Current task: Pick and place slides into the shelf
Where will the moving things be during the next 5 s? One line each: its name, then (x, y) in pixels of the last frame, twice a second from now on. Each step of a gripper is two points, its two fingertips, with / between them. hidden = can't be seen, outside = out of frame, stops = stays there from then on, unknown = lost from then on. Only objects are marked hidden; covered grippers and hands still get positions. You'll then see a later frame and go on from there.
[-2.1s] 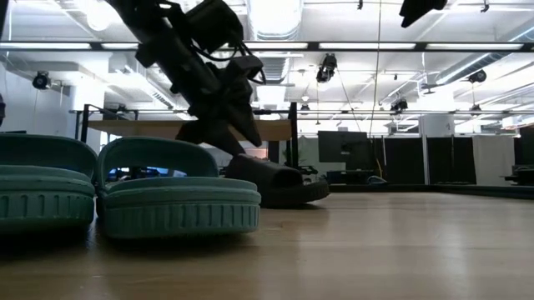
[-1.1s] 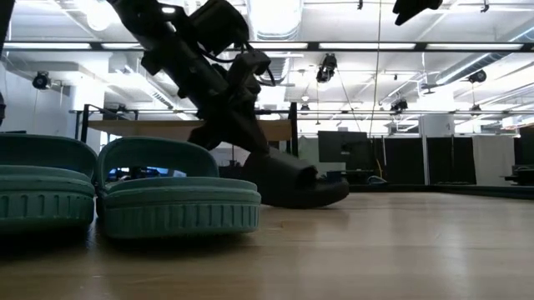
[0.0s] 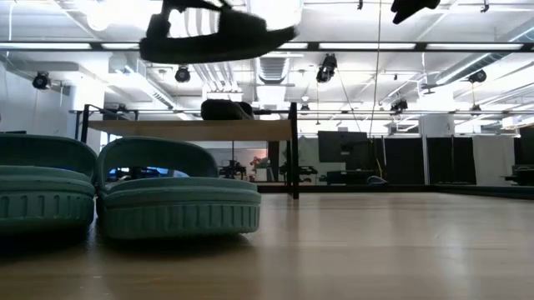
black slide sandal: (217, 38) (174, 50) (168, 70) (171, 102) (170, 106) stops
robot's left gripper: (228, 5)/(228, 5) (186, 25)/(186, 25) (180, 51)/(181, 48) (187, 83)/(189, 80) (191, 98)/(197, 87) (192, 77)/(199, 62) (194, 29)/(200, 12) (152, 52)/(152, 52) (127, 79)/(127, 79) (145, 83)/(145, 83) (145, 100)/(145, 100)
robot's right gripper: (391, 13)/(393, 24) (385, 10)/(387, 20) (381, 7)/(384, 19) (381, 7)/(384, 18) (380, 7)/(383, 18) (378, 6)/(381, 17) (366, 17)/(368, 28) (300, 56)/(301, 58) (254, 84)/(254, 85) (256, 85)/(256, 85) (264, 89)/(264, 89)

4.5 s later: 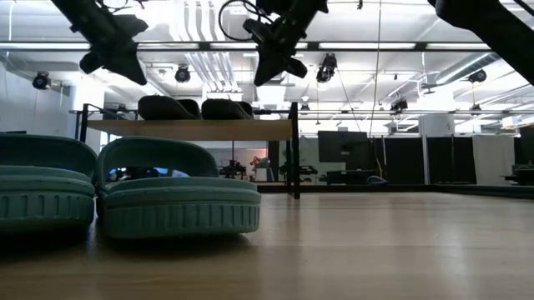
robot's left gripper: (145, 83)/(145, 83) (145, 100)/(145, 100) (161, 111)/(161, 111) (161, 104)/(162, 104) stops
robot's right gripper: (256, 85)/(256, 85) (264, 89)/(264, 89) (262, 105)/(262, 105) (259, 115)/(259, 115) (253, 116)/(253, 116) (249, 116)/(249, 117) (256, 118)/(257, 118) (266, 115)/(266, 116) (259, 128)/(259, 128) (255, 126)/(255, 126) (260, 118)/(260, 118)

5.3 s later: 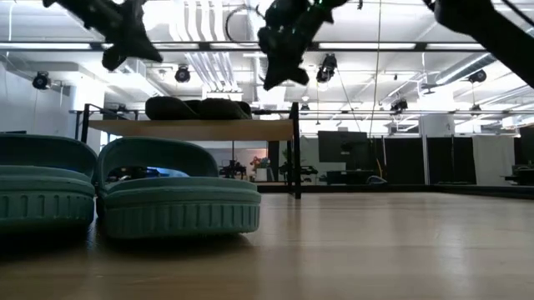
green slide sandal: (178, 190) (178, 190) (178, 190) (178, 190) (178, 190) (178, 190) (178, 190) (174, 189) (169, 187) (180, 166) (222, 171)
robot's left gripper: (162, 62)/(162, 62) (162, 4)/(162, 4) outside outside outside (85, 4)/(85, 4) (67, 3)/(67, 3) (72, 7)/(72, 7) stops
robot's right gripper: (263, 88)/(264, 88) (255, 61)/(255, 61) (262, 25)/(262, 26) outside outside (217, 90)/(218, 91) (204, 82)/(219, 92) (188, 145)/(205, 141) (171, 160)/(187, 156) (216, 149)/(216, 149) (248, 150)/(249, 149)

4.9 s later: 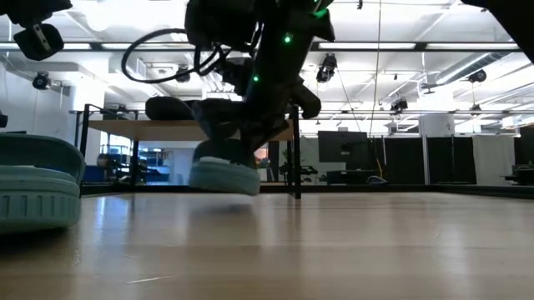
green slide sandal: (224, 168) (214, 179) (211, 183) stops
green slide sandal: (26, 185) (26, 185) (26, 185) (26, 185) (26, 185) (26, 185) (26, 185) (47, 186) (84, 159) (115, 150) (113, 167)
robot's left gripper: (74, 9)/(74, 9) (74, 9)/(74, 9) (74, 9)/(74, 9) (70, 19)/(70, 19) (78, 59)/(78, 59) (65, 61)/(65, 61) (55, 50)/(55, 50) (53, 49)/(53, 49) (48, 54)/(48, 54) stops
robot's right gripper: (247, 150)/(248, 150) (243, 167)/(248, 167) (231, 166)/(247, 164) (193, 118)/(211, 119) (162, 83)/(181, 91) (72, 122)/(106, 127) (50, 145)/(86, 143) (64, 169)/(88, 166) (127, 155)/(128, 155) (159, 142)/(160, 142) (153, 153)/(170, 160)

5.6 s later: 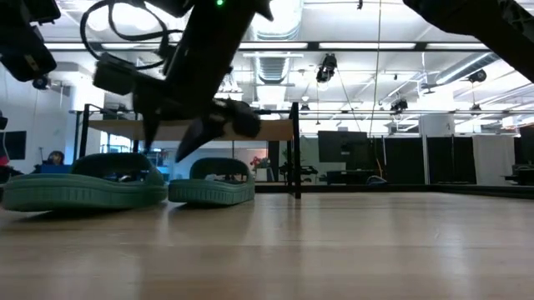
green slide sandal: (211, 183) (211, 183) (211, 183) (211, 183) (215, 183) (220, 183) stops
green slide sandal: (86, 184) (86, 184) (86, 184) (86, 184) (101, 183) (120, 182) (120, 182) (120, 182) (149, 183) (161, 183) (161, 183)
robot's left gripper: (47, 56)/(47, 56) (47, 56)/(47, 56) (47, 56)/(47, 56) (46, 58)/(46, 58) (44, 63)/(44, 63) (45, 68)/(45, 68) (50, 124)/(50, 124) (84, 159)/(84, 159) (119, 188)/(119, 188) (105, 184)/(105, 184) (138, 73)/(138, 73)
robot's right gripper: (150, 152)/(176, 158) (127, 142)/(154, 152) (23, 170)/(25, 171) (1, 175)/(2, 176) (62, 195)/(63, 196) (77, 144)/(78, 145) (214, 89)/(214, 89) (277, 79)/(277, 79) (274, 75)/(275, 75) (295, 114)/(296, 114) (264, 171)/(264, 171)

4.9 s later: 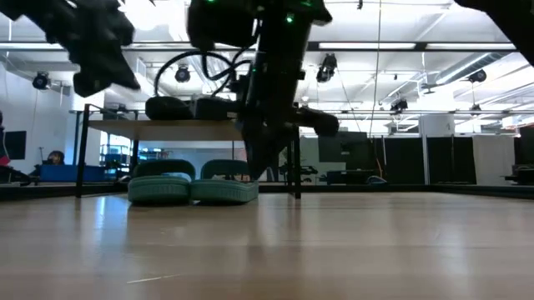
green slide sandal: (224, 183) (224, 183) (215, 183) (209, 183) (209, 183) (209, 183) (213, 183) (220, 182) stops
green slide sandal: (161, 183) (161, 183) (152, 183) (147, 182) stops
robot's left gripper: (140, 88)/(140, 88) (126, 55)/(126, 55) (119, 58)/(119, 58) (119, 59)/(119, 59) (113, 74)/(113, 74) (112, 75)/(112, 75) (111, 73)/(111, 73) (107, 77)/(107, 77) (107, 77)/(107, 77) (83, 98)/(83, 98) (92, 109)/(92, 109)
robot's right gripper: (255, 177)/(255, 177) (271, 180)/(272, 180) (254, 192)/(254, 192) (248, 187)/(249, 187) (204, 186)/(204, 186) (159, 194)/(160, 194) (208, 192)/(208, 192) (220, 188)/(220, 188) (152, 163)/(153, 163) (151, 86)/(151, 86) (224, 24)/(224, 24)

